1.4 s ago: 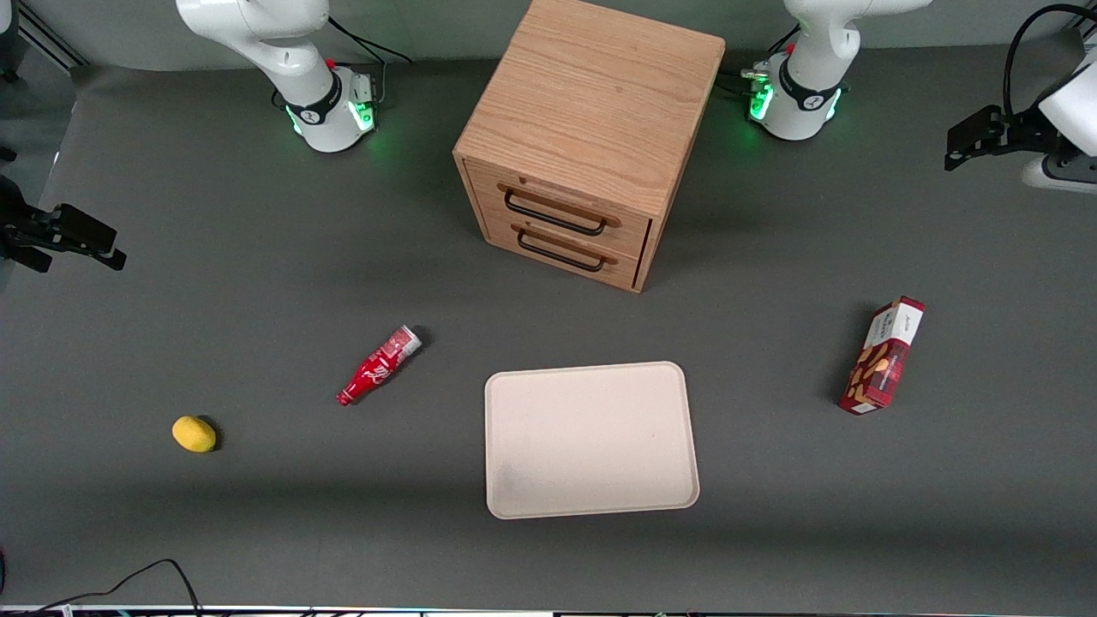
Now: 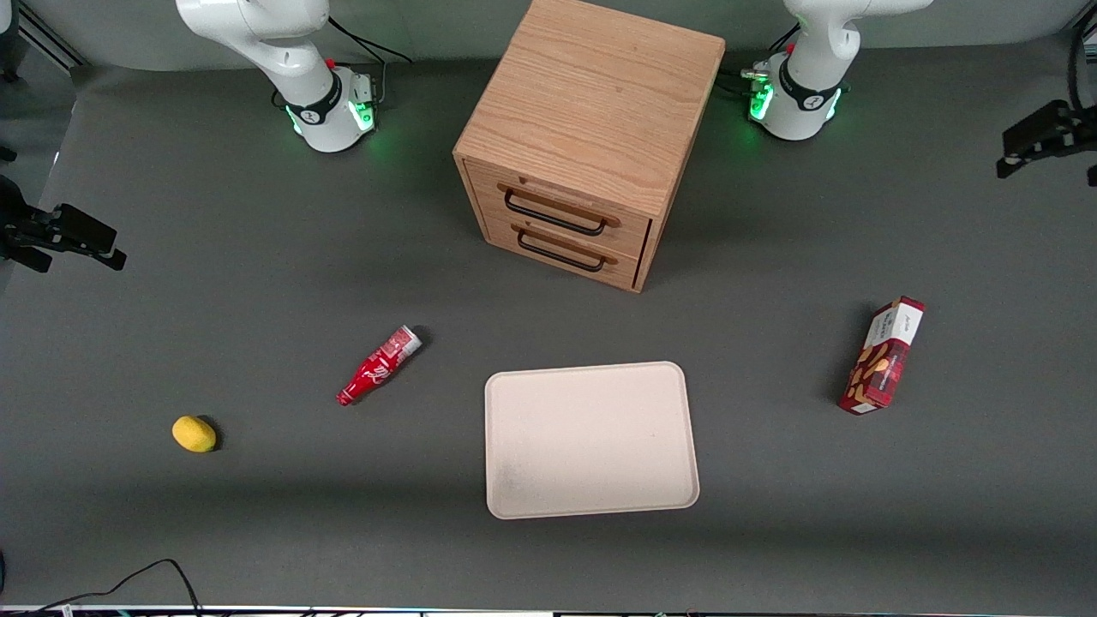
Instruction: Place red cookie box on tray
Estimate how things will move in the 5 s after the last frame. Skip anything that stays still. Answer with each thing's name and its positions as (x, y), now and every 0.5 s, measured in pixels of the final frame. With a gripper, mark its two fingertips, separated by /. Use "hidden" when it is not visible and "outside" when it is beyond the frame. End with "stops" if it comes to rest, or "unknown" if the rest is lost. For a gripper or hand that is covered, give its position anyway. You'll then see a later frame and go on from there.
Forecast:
red cookie box: (881, 355) (881, 355) (881, 355) (881, 355) (881, 355) (882, 354) (931, 321) (918, 285) (803, 323) (708, 405) (686, 428)
gripper: (995, 174)/(1080, 180) (1005, 235)/(1078, 261) (926, 310)/(975, 337) (878, 335)/(923, 360) (865, 342)/(902, 362) (877, 350)/(888, 357) (917, 341)/(929, 348) (923, 274)/(938, 277) (761, 313)/(776, 313) (699, 402)/(711, 401) (674, 428)/(685, 428)

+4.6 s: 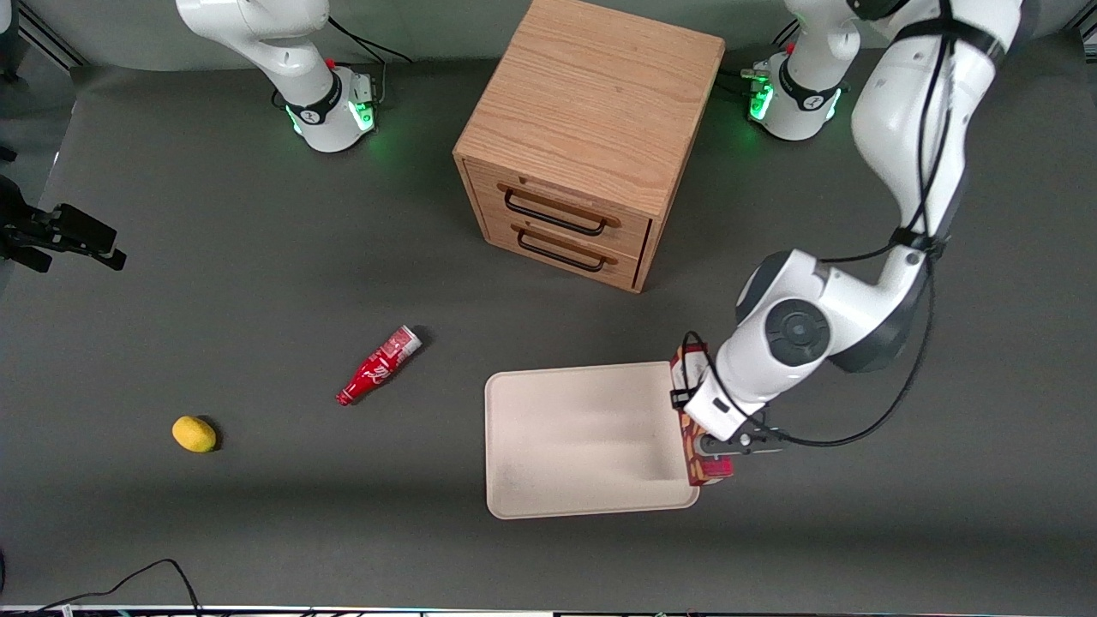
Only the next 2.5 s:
red cookie box: (701, 415) (684, 431) stops
gripper: (693, 410)/(705, 409) (673, 429)/(684, 429) (660, 431)/(702, 429) (684, 409)/(739, 401) (850, 303)/(922, 296) (972, 202)/(1051, 205)

